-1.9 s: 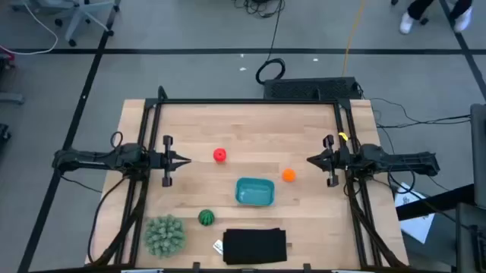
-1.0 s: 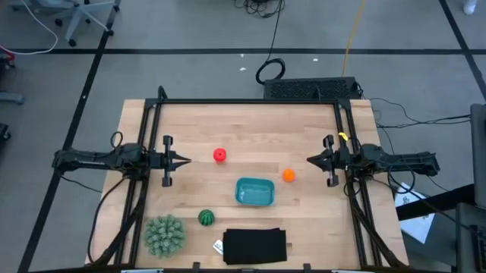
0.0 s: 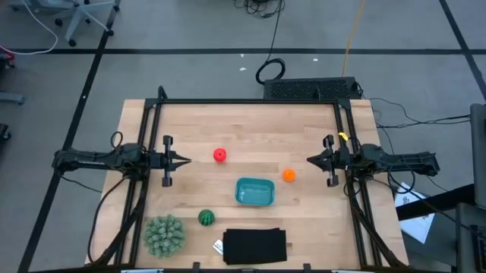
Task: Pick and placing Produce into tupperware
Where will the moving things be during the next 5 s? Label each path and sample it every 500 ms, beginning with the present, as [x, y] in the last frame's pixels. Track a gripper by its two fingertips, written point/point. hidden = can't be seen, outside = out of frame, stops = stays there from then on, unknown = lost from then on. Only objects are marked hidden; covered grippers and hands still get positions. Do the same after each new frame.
robot's left gripper: [191, 161]/[191, 162] [191, 161]/[191, 162] [191, 161]/[191, 162] [191, 161]/[191, 162] [190, 159]/[190, 160] [188, 155]/[188, 156] [188, 150]/[188, 151] [191, 142]/[191, 143] [193, 137]/[194, 138] [193, 137]/[194, 139] [194, 132]/[195, 133]

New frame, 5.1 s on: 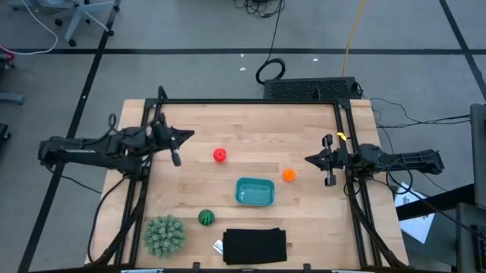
robot's left gripper: [196, 131]/[196, 132] [202, 123]/[205, 134] [211, 126]/[216, 144] [219, 141]/[217, 159] [222, 144]/[219, 161] [223, 147]/[220, 163] [221, 143]/[219, 160] [222, 146]/[219, 162] stops

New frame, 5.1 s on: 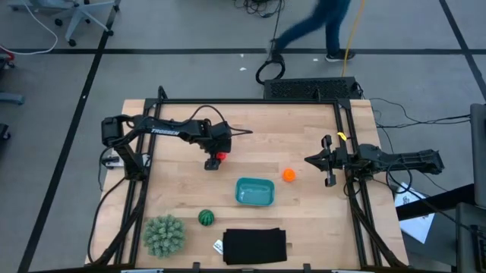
red toy apple: [219, 155] [219, 153] [222, 149] [228, 143] [233, 149] [239, 155] [245, 162] [253, 173] [257, 181] [253, 182] [249, 182]
robot's left gripper: [222, 149]/[221, 162] [222, 147]/[220, 160] [224, 143]/[222, 155] [231, 137]/[228, 150] [232, 139]/[229, 153] [239, 148]/[236, 162] [250, 153]/[247, 169] [259, 169]/[254, 185] [263, 175]/[258, 189] [255, 176]/[251, 190] [250, 179]/[245, 193]

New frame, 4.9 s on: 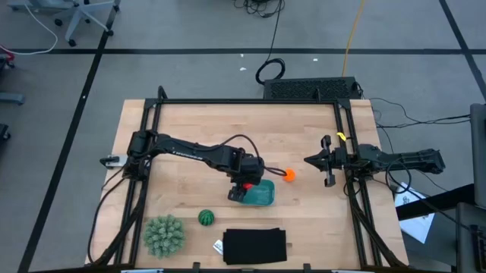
robot's left gripper: [250, 178]/[246, 191] [252, 185]/[244, 197] [258, 187]/[248, 197] [257, 186]/[246, 195] [254, 187]/[242, 195] [254, 187]/[242, 194] [255, 186]/[243, 193] [254, 187]/[242, 194] [254, 186]/[242, 195] [256, 184]/[243, 194] [253, 183]/[241, 194]

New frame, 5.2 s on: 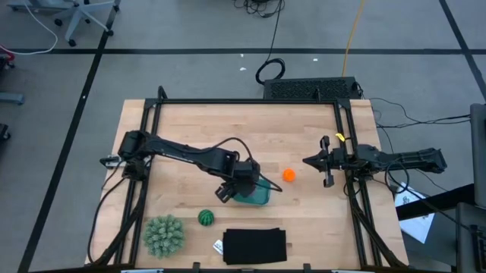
robot's left gripper: [249, 181]/[240, 190] [240, 182]/[239, 183] [230, 170]/[230, 170] [213, 159]/[213, 159] [208, 159]/[208, 159] stops
robot's right gripper: [303, 161]/[303, 161] [302, 160]/[302, 160] [302, 161]/[302, 161] [302, 161]/[302, 161] [302, 161]/[302, 161] [300, 163]/[300, 163] [295, 160]/[295, 157] [285, 148]/[285, 146] [284, 147]/[284, 145] [290, 155]/[290, 153] [292, 156]/[291, 154]

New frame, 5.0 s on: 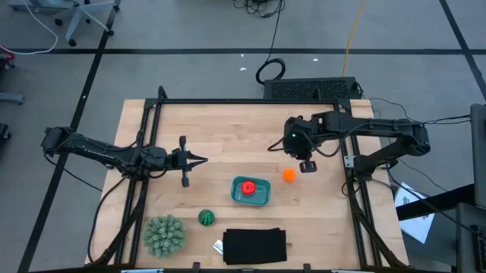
robot's right gripper: [292, 156]/[291, 154] [293, 161]/[292, 159] [292, 165]/[288, 152] [292, 175]/[286, 160] [289, 178]/[287, 163] [287, 179]/[285, 165] [288, 182]/[287, 166] [286, 182]/[285, 167] [287, 185]/[285, 170] stops

